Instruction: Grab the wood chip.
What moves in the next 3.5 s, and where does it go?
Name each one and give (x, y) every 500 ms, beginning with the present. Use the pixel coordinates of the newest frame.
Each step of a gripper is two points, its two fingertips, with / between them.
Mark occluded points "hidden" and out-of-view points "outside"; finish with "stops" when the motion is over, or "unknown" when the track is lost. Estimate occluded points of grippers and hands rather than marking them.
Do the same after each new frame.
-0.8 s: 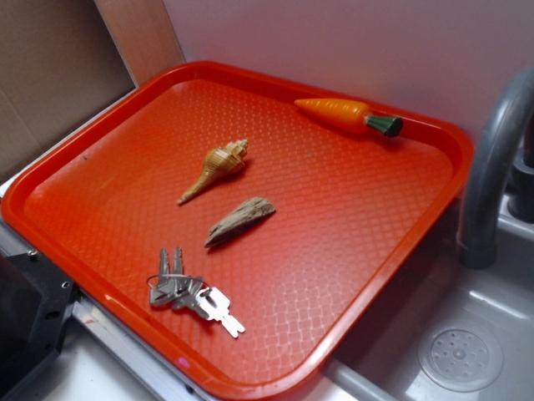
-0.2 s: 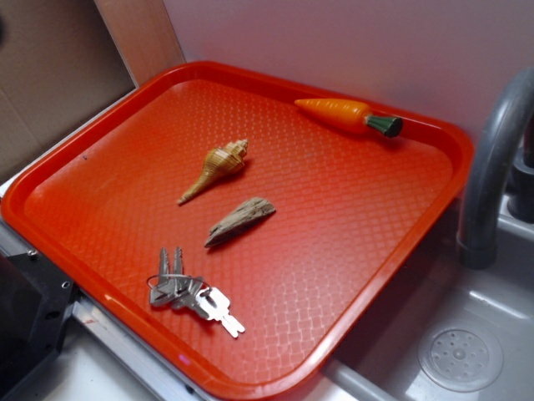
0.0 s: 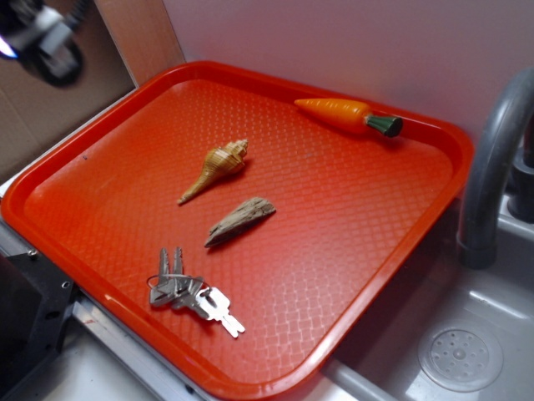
wood chip: (241, 221) (241, 221) (241, 221) (241, 222) (242, 223) (221, 241) (201, 225) (184, 170)
robot's right gripper: (28, 38)/(69, 55) (130, 129)/(172, 146) (191, 164)/(234, 179) (193, 163)/(235, 179) (255, 204)/(298, 227) (247, 223)/(273, 239) (226, 231)/(247, 247) (192, 114)/(214, 123)

